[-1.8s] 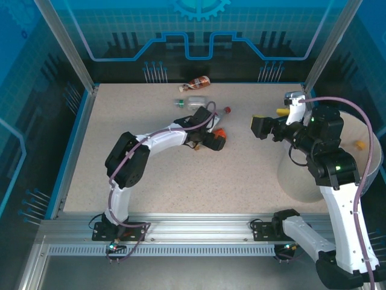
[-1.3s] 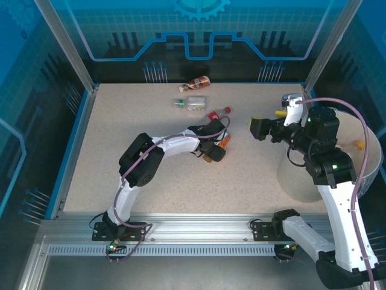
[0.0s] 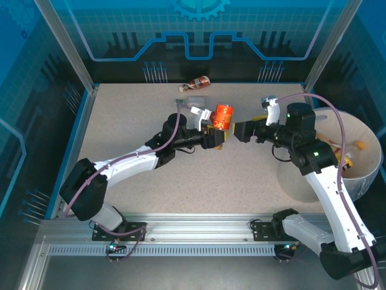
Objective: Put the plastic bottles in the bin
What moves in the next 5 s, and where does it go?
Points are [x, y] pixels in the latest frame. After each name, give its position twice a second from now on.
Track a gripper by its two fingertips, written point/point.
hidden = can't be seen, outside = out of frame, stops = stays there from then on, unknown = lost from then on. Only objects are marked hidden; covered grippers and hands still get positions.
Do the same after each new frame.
orange-label bottle: [221, 124] [224, 125] [227, 125] [242, 118] [280, 113] hidden hidden hidden [323, 155] [325, 154] [327, 152]
robot's left gripper: [222, 131]/[228, 134] [230, 132]/[233, 136] [230, 133]/[233, 137] [222, 133]/[232, 139] [201, 127]/[215, 130] [189, 125]/[204, 124] [185, 128]/[201, 124] [183, 130]/[199, 126] [181, 130]/[197, 126] [177, 132]/[193, 126] [170, 132]/[187, 125]
robot's right gripper: [234, 124]/[252, 120] [219, 115]/[232, 115] [218, 115]/[226, 115] [230, 110]/[240, 110] [271, 100]/[286, 100] [314, 106]/[333, 109] [340, 124]/[358, 130] [331, 131]/[357, 142] [326, 126]/[356, 139] [283, 107]/[309, 113] [233, 112]/[256, 109]

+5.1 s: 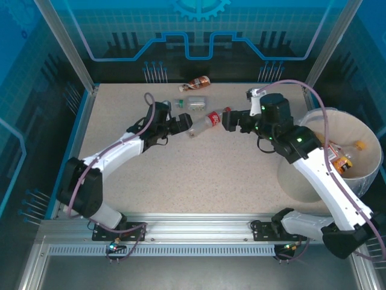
red-capped cola bottle: [209, 121] [209, 121] [209, 121] [210, 124] [205, 131] [203, 123] [208, 114] [214, 115] [221, 116] [255, 115] [296, 114]
robot's left gripper: [170, 127]/[188, 121] [182, 121]/[200, 123] [188, 122]/[203, 128] [197, 130]/[207, 136] [190, 138]/[199, 143] [193, 144]/[203, 146] [208, 130]/[215, 133] [218, 135]/[223, 140] [220, 135]/[224, 140] [217, 136]/[225, 143] [203, 127]/[218, 130]
robot's right gripper: [226, 115]/[249, 112] [222, 116]/[245, 114] [229, 115]/[253, 113] [233, 117]/[258, 115] [241, 118]/[267, 118] [235, 122]/[260, 120] [219, 120]/[238, 118] [212, 114]/[229, 112] [215, 110]/[224, 109] [229, 108]/[240, 107] [278, 101]/[293, 101]

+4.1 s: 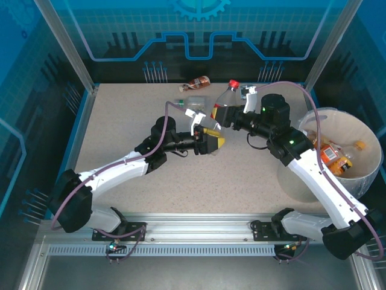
orange-label bottle: [328, 153] [328, 153] [328, 153] [328, 153] [328, 154] [325, 156] [324, 158] [324, 160] [324, 162] [324, 163] hidden
red-capped cola bottle: [222, 116] [263, 115] [304, 113] [338, 116] [346, 120] [335, 132] [327, 131] [330, 135] [332, 140] [334, 143] [336, 143]
robot's left gripper: [220, 136]/[224, 140] [215, 134]/[225, 141] [201, 127]/[217, 131] [199, 127]/[216, 129] [198, 127]/[216, 129] [197, 128]/[214, 129] [196, 130]/[214, 131] [196, 131]/[214, 131] [197, 131]/[215, 131] [194, 130]/[211, 128] [179, 127]/[196, 121]
robot's right gripper: [215, 110]/[225, 109] [235, 107]/[247, 106] [287, 101]/[304, 101] [336, 109]/[356, 114] [345, 112]/[363, 119] [333, 117]/[354, 137] [330, 113]/[350, 133] [333, 130]/[346, 146] [336, 123]/[353, 146] [317, 108]/[338, 125] [258, 104]/[280, 105]

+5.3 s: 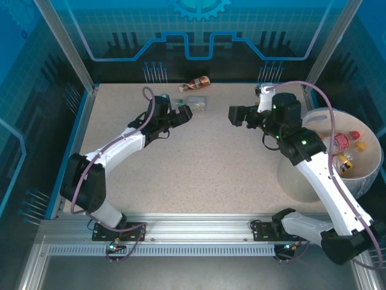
clear bottle with green band: [191, 103] [191, 103] [191, 103] [190, 108] [194, 111] [197, 113] [195, 119] [201, 123] [214, 122] [225, 120] [232, 118]
robot's left gripper: [170, 120]/[187, 113] [166, 96]/[184, 93] [180, 90]/[195, 89] [187, 104]/[199, 103] [185, 116]/[198, 118] [188, 122]/[197, 125] [184, 137]/[191, 139] [190, 135]/[197, 136] [207, 141]/[214, 145] [210, 141]/[217, 145] [206, 132]/[223, 143]
robot's right gripper: [232, 108]/[255, 104] [228, 106]/[251, 106] [228, 106]/[251, 106] [228, 107]/[251, 107] [230, 107]/[253, 107] [234, 110]/[258, 110] [233, 122]/[255, 121] [223, 123]/[243, 125] [217, 111]/[233, 117] [220, 112]/[230, 115] [229, 107]/[240, 109]

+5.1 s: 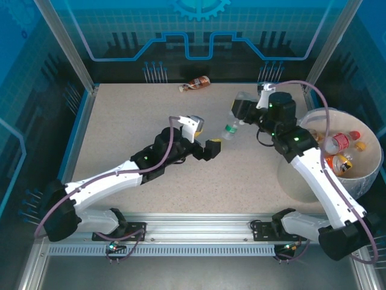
clear bottle with green band: [238, 114] [291, 105] [326, 125] [321, 127] [315, 129] stops
small brown coffee bottle: [196, 83] [196, 83] [196, 83] [196, 83] [196, 83] [196, 83] [196, 83] [197, 83] [201, 86] [210, 93] [220, 102]
robot's left gripper: [203, 130]/[221, 140] [175, 130]/[195, 133] [171, 129]/[190, 128] [169, 130]/[188, 128] [164, 116]/[182, 110] [175, 92]/[193, 89] [179, 80]/[193, 78] [180, 85]/[191, 81] [184, 93]/[193, 89] [196, 98]/[204, 95] [208, 110]/[215, 108]
robot's right gripper: [235, 102]/[247, 104] [293, 87]/[309, 89] [332, 106]/[344, 115] [325, 106]/[339, 120] [307, 94]/[333, 107] [219, 99]/[242, 93] [208, 97]/[230, 90] [210, 94]/[233, 87] [211, 86]/[234, 85] [208, 89]/[225, 98] [218, 93]/[233, 103]

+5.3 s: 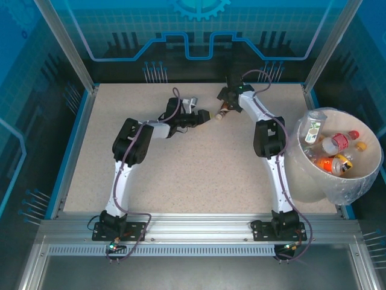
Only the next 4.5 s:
small brown coffee bottle: [227, 107] [228, 110] [266, 101] [314, 89] [333, 94] [332, 109] [331, 124] [331, 129] [332, 132] [330, 134]
robot's left gripper: [206, 120]/[212, 117] [200, 115]/[207, 113] [193, 109]/[200, 108] [193, 112]/[201, 111] [193, 113]/[202, 113] [191, 117]/[201, 116] [190, 117]/[200, 116] [194, 116]/[204, 116] [194, 118]/[204, 118] [183, 113]/[196, 113]
robot's right gripper: [223, 98]/[236, 106] [226, 107]/[235, 110] [225, 78]/[237, 78] [282, 76]/[297, 78] [372, 90]/outside [352, 107]/[361, 117] [339, 107]/[356, 125] [333, 95]/[358, 112] [332, 103]/[356, 119] [321, 92]/[349, 106]

